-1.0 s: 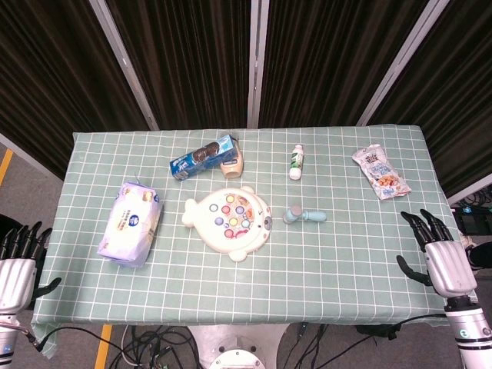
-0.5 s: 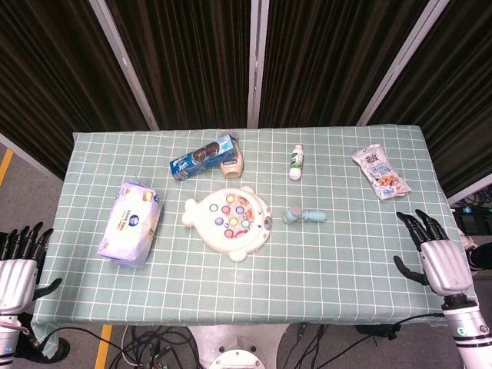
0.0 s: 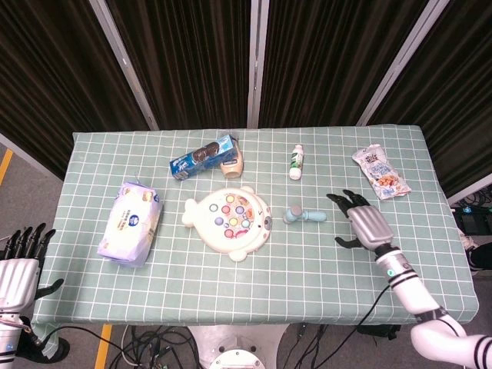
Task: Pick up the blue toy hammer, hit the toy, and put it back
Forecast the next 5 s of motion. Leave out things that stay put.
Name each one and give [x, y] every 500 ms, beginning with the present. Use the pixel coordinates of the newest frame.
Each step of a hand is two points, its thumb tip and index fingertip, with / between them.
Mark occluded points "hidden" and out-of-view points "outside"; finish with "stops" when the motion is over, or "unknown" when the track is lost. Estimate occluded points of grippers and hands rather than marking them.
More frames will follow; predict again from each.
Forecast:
blue toy hammer: [303, 215] [303, 215] [303, 215] [303, 215] [303, 214] [302, 209] [272, 215] [259, 221] [254, 206] [246, 207] [241, 212]
left robot hand: [62, 280]/[55, 230] [65, 281]/[58, 231] [64, 281]/[57, 231] [61, 282]/[54, 232] [60, 283]/[52, 233] [59, 283]/[51, 233] [58, 283]/[50, 233] [58, 284]/[49, 234] [57, 284]/[48, 235] [54, 285]/[44, 236] [54, 286]/[44, 236]
right robot hand: [336, 238]/[327, 195] [307, 224]/[301, 201] [302, 221]/[298, 205] [300, 219]/[299, 207] [300, 218]/[301, 208] [299, 212]/[302, 204] [271, 219]/[271, 209] [258, 224]/[256, 214] [255, 210]/[253, 202] [246, 210]/[243, 202] [241, 215]/[238, 207]

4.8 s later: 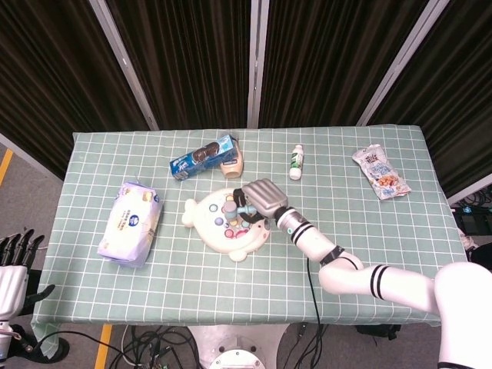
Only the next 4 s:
blue toy hammer: [241, 210] [241, 214] [240, 228] [271, 216] [294, 212] [301, 216] stops
right robot hand: [241, 213]/[238, 205] [241, 218]/[238, 211] [241, 232]/[237, 224] [270, 220]/[270, 212] [292, 215]/[294, 207] [298, 220]/[298, 211] [300, 222]/[296, 209] [309, 221]/[301, 202] [320, 218]/[311, 195]

